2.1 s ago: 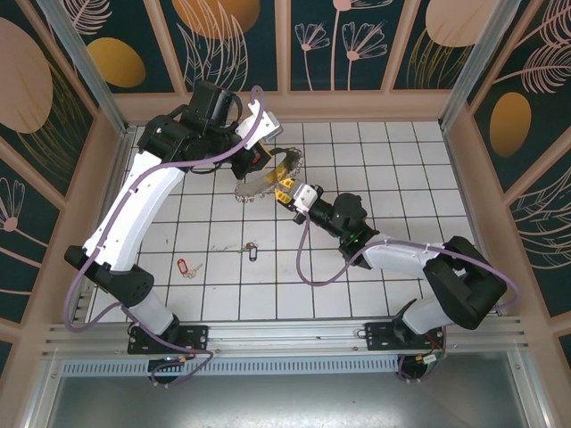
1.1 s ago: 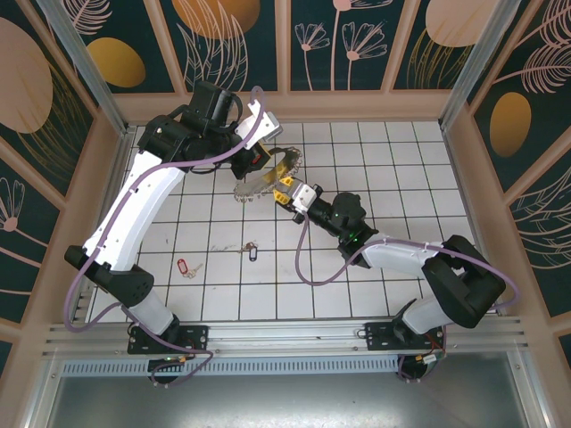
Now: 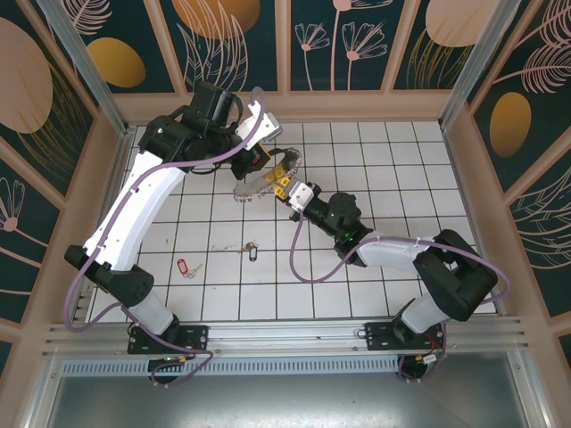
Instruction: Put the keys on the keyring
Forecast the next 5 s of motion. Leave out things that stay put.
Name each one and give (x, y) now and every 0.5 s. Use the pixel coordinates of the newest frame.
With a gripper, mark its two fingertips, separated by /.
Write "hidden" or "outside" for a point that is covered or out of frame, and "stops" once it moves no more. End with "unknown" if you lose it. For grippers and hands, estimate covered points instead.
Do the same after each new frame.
metal keyring plate with small rings: (268, 174) (268, 174) (269, 174) (269, 173) (271, 173) (275, 174) (276, 171) (275, 174) (274, 179) (277, 186) (281, 185)
robot's left gripper: (268, 158)/(268, 158) (269, 158)/(269, 158) (269, 157)/(269, 158) (268, 157)/(268, 157) (262, 152)/(262, 153) (265, 154)/(265, 155) (265, 153)/(265, 153) (264, 156)/(266, 157) (267, 160)/(267, 160) (269, 169)/(271, 169) (267, 168)/(271, 168)
robot's right gripper: (276, 184)/(278, 181) (277, 182)/(279, 179) (277, 183)/(278, 180) (280, 183)/(280, 183) (290, 182)/(290, 182) (297, 183)/(297, 182) (297, 180)/(297, 180) (298, 176)/(298, 176) (298, 183)/(298, 183) (302, 189)/(302, 189) (303, 185)/(303, 185)

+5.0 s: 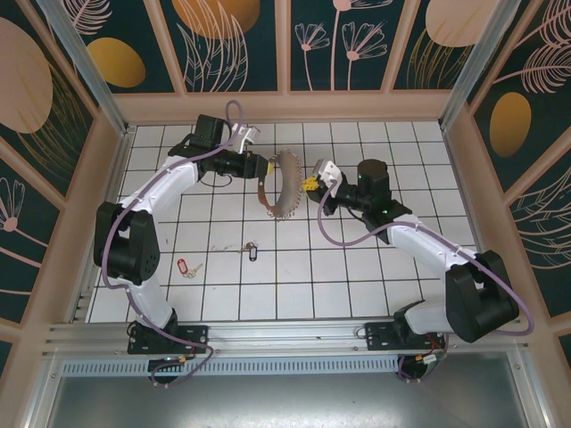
metal keyring plate with small rings: (281, 185) (282, 187) (290, 210) (290, 223) (281, 221) stops
robot's left gripper: (267, 168)/(271, 168) (265, 171)/(274, 171) (254, 178)/(263, 178) (229, 169)/(246, 182) (249, 189)/(255, 198) (274, 207)/(276, 216) (277, 208)/(278, 217) (279, 210)/(279, 214) (279, 209)/(279, 214) (280, 211)/(280, 211) (281, 209)/(281, 209)
robot's right gripper: (303, 185)/(303, 185) (302, 192)/(302, 191) (304, 208)/(304, 208) (292, 217)/(292, 217) (283, 212)/(283, 212) (284, 214)/(284, 213) (284, 213)/(284, 213) (283, 214)/(283, 214) (282, 215)/(282, 214) (283, 212)/(283, 212) (284, 212)/(284, 209)

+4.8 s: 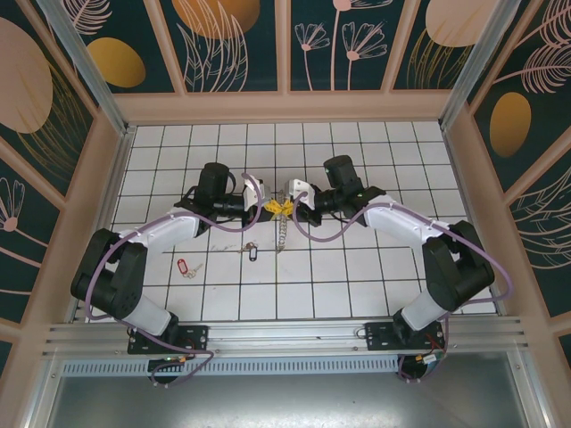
metal keyring plate with small rings: (282, 220) (282, 219) (282, 219) (282, 219) (282, 218) (282, 216) (274, 197) (264, 178) (260, 176) (257, 175) (254, 174)
robot's left gripper: (281, 210)/(281, 210) (281, 208)/(281, 208) (280, 208)/(281, 213) (281, 206)/(281, 211) (281, 207)/(281, 209) (280, 206)/(280, 206) (267, 184)/(267, 184) (255, 162)/(255, 162) stops
robot's right gripper: (283, 213)/(284, 210) (284, 210)/(284, 210) (284, 210)/(284, 210) (283, 208)/(283, 208) (283, 209)/(283, 209) (283, 209)/(284, 205) (291, 208)/(292, 202) (266, 246)/(266, 241) (258, 250)/(259, 242) (257, 250)/(258, 243) (256, 245)/(256, 242)

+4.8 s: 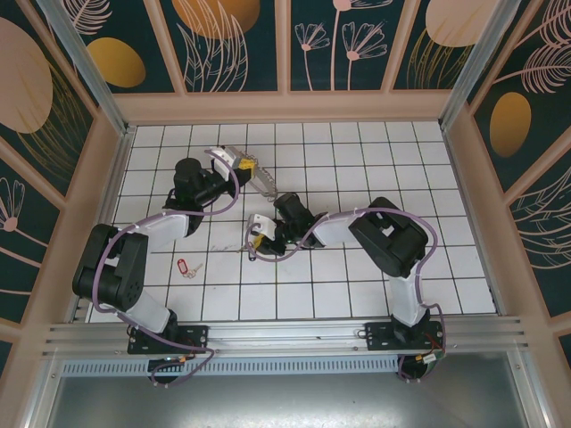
key with black tag: (251, 251) (250, 251) (249, 251) (247, 252) (246, 252) (249, 253) (272, 245) (301, 234) (301, 223) stops
robot's right gripper: (256, 246)/(256, 242) (256, 246)/(256, 242) (254, 246)/(255, 242) (254, 247)/(254, 243) (252, 247)/(253, 243) (255, 247)/(255, 247) (303, 236)/(303, 236) (304, 226)/(304, 226) (302, 213)/(304, 213) stops

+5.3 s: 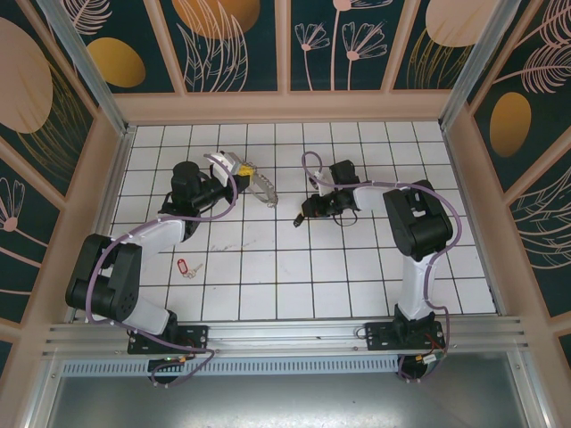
metal keyring plate with small rings: (257, 181) (257, 181) (268, 201) (278, 220) (282, 227) (285, 220) stops
key with black tag: (299, 219) (300, 218) (306, 207) (313, 203) (304, 210) (295, 213) (291, 214) (290, 211) (291, 210) (296, 207) (299, 210)
robot's left gripper: (252, 171)/(252, 171) (252, 171)/(252, 171) (262, 187)/(262, 187) (278, 208)/(278, 208) (284, 214)/(284, 214) stops
robot's right gripper: (302, 212)/(305, 212) (303, 211)/(303, 211) (308, 200)/(308, 200) (314, 194)/(314, 194) (304, 204)/(304, 204) (295, 208)/(295, 207) (288, 210)/(288, 210) (290, 204)/(290, 204) (292, 204)/(292, 203) (292, 205)/(294, 201) (299, 206)/(301, 200)

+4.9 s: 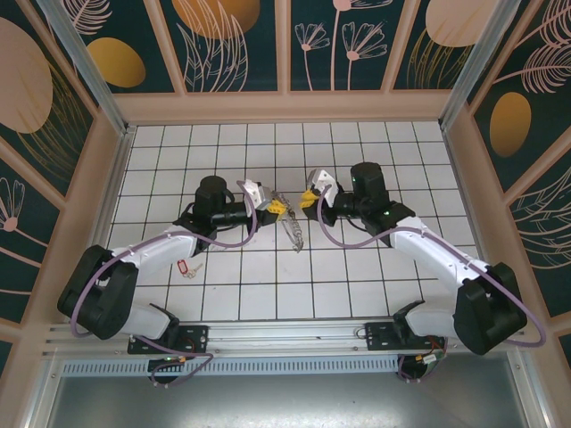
key with black tag: (301, 208) (294, 217) (294, 218) (293, 218) (292, 218) (292, 218) (294, 219) (297, 216) stops
robot's right gripper: (299, 205)/(302, 199) (295, 215)/(296, 208) (294, 216)/(295, 209) (291, 214)/(292, 211) (291, 211)/(291, 211) (291, 214)/(291, 214) (294, 215)/(294, 212) (296, 212)/(296, 209) stops

